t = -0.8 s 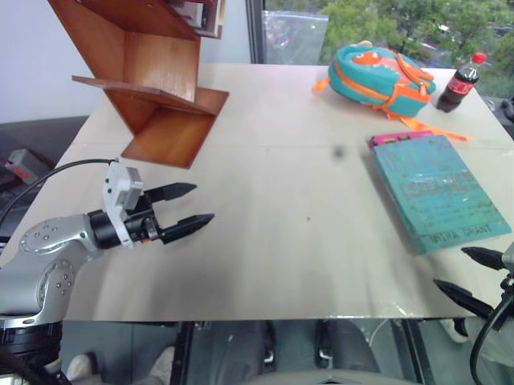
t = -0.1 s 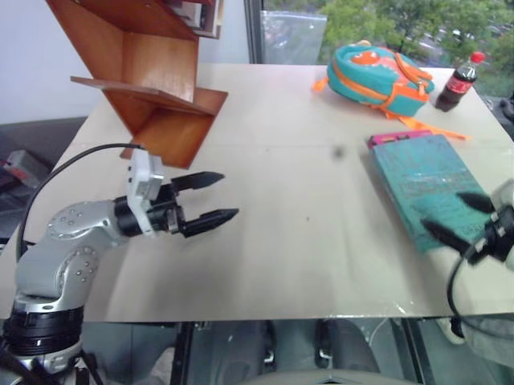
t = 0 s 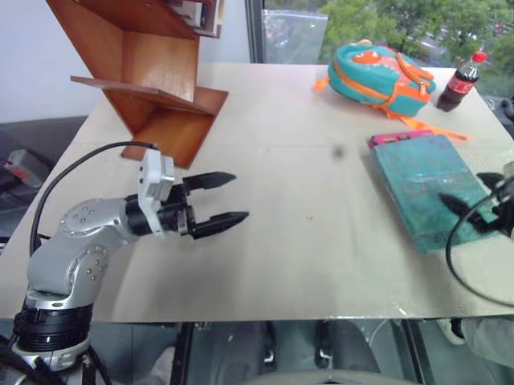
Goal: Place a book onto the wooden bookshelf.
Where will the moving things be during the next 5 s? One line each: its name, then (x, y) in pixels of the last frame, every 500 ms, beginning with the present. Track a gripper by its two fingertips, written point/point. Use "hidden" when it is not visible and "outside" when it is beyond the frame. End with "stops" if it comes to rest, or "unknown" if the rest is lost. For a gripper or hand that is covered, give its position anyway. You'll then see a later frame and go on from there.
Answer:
teal book: (434, 191) (431, 189) (428, 188) (422, 187) (409, 189) (402, 193) (400, 191) (390, 182) (381, 172) (375, 166) (376, 166)
pink book: (426, 179) (423, 177) (420, 175) (414, 174) (401, 175) (393, 176) stops
left gripper: (237, 176)/(250, 213) (250, 172)/(264, 211) (253, 172)/(267, 212) (248, 177)/(262, 216) (244, 181)/(258, 220) (247, 181)/(259, 219) (255, 175)/(266, 215) (255, 170)/(268, 205) (255, 165)/(271, 195) (286, 165)/(299, 183) (341, 169)/(347, 169)
right gripper: (475, 174)/(438, 194) (482, 161)/(470, 174) (475, 157)/(472, 167) (461, 156)/(456, 167) (452, 156)/(443, 167) (462, 188)/(454, 196) (478, 254)/(475, 258) (453, 232)/(443, 242) (428, 210)/(410, 227) (414, 187)/(384, 212) (418, 172)/(377, 202)

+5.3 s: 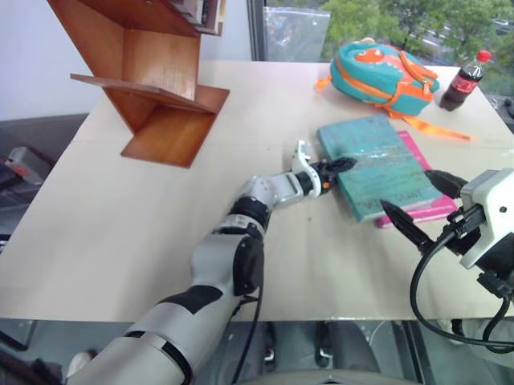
teal book: (377, 165) (361, 172) (361, 177) (352, 155) (304, 91) (235, 32) (156, 65) (135, 72) (124, 75) (130, 76) (136, 77)
left gripper: (350, 167)/(357, 161) (328, 177)/(334, 172) (333, 181)/(340, 176) (325, 163)/(332, 157) (270, 99)/(274, 102) (197, 34)/(198, 49) (153, 55)/(153, 70) (131, 59)/(136, 81) (51, 37)/(81, 96) (136, 106)/(160, 140) (226, 173)/(238, 184)
right gripper: (424, 172)/(380, 201) (430, 176)/(384, 203) (431, 176)/(386, 203) (435, 174)/(388, 201) (429, 164)/(384, 191) (414, 151)/(374, 180) (392, 138)/(356, 174) (366, 117)/(335, 168) (362, 120)/(336, 168) (384, 160)/(358, 199) (407, 201)/(380, 229)

